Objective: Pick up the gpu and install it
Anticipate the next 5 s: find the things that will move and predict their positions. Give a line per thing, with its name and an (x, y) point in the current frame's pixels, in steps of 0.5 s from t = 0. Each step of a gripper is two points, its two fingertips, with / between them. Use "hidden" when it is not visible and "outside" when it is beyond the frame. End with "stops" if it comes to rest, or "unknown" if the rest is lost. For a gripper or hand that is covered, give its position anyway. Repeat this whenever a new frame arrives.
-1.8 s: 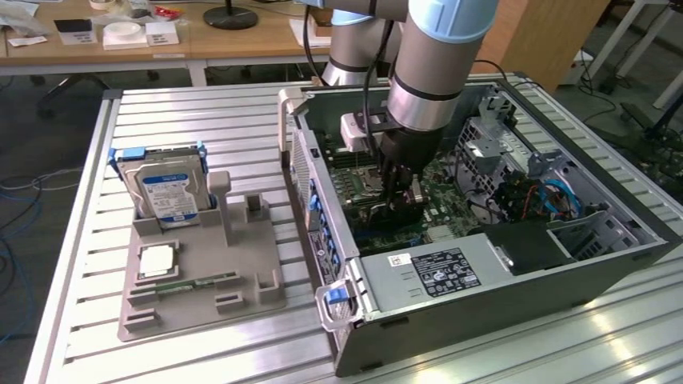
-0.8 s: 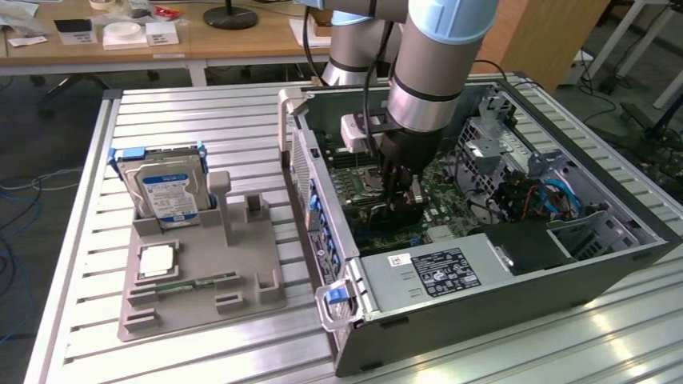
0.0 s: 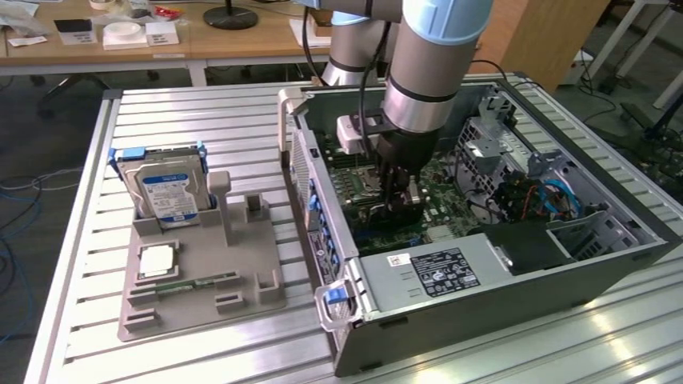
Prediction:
black two-finger gripper: (387, 215)/(385, 206) (387, 215)/(385, 206) (387, 215)/(385, 205) (387, 215)/(385, 205) (387, 214)/(385, 205) (389, 209)/(387, 199) (390, 205)/(388, 196) stops

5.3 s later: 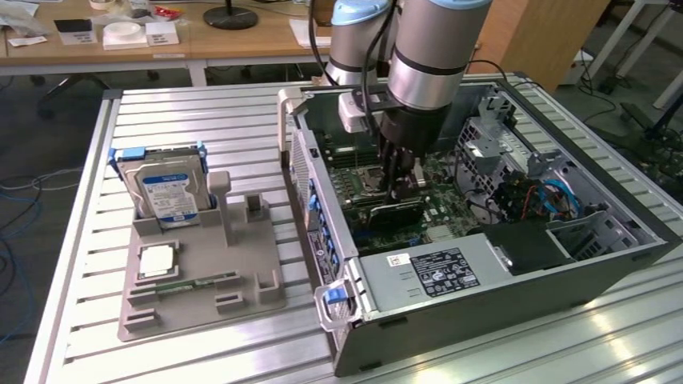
black two-finger gripper: (393, 201)/(391, 191) (394, 192)/(392, 182) (396, 183)/(393, 174) (396, 183)/(393, 174) (395, 183)/(393, 175) (394, 183)/(393, 176) (393, 182)/(392, 177) (392, 181)/(392, 178) stops

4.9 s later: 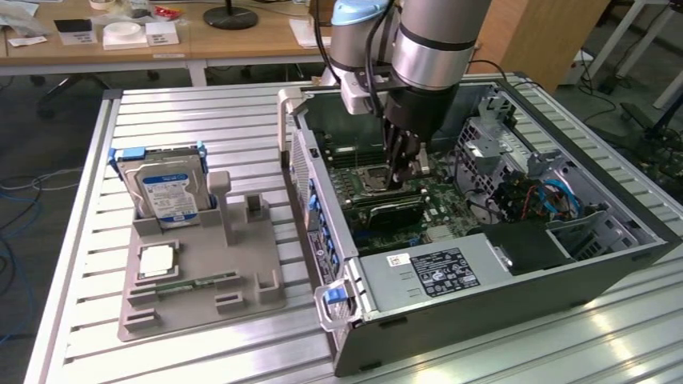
black two-finger gripper: (391, 187)/(391, 183) (389, 188)/(389, 185) (387, 190)/(387, 187) (387, 191)/(387, 188) (386, 193)/(386, 190) (386, 194)/(386, 191) (385, 196)/(385, 192) stops

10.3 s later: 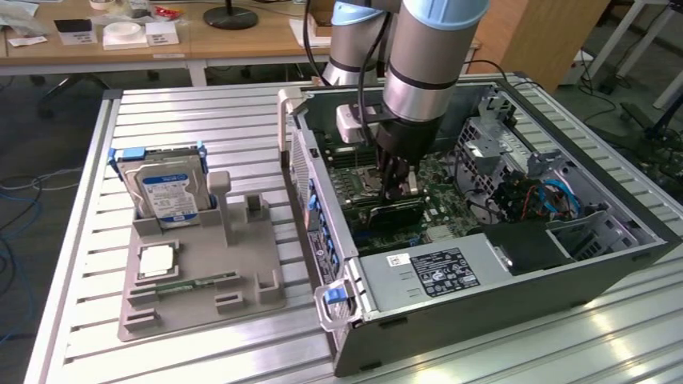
black two-finger gripper: (382, 206)/(382, 203) (382, 206)/(382, 203) (382, 206)/(382, 203) (381, 207)/(381, 203) (381, 207)/(381, 204) (380, 207)/(380, 204) (380, 207)/(380, 204) (380, 207)/(380, 204) (380, 204)/(380, 201) (381, 198)/(381, 195) (383, 192)/(383, 189)

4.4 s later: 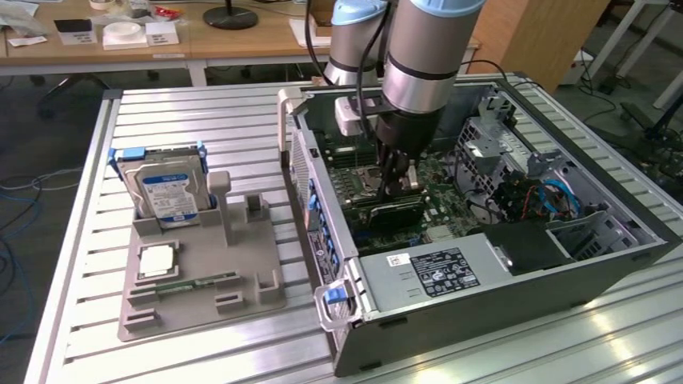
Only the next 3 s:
black two-finger gripper: (381, 199)/(381, 196) (383, 193)/(383, 190) (385, 189)/(385, 186) (386, 186)/(386, 183) stops

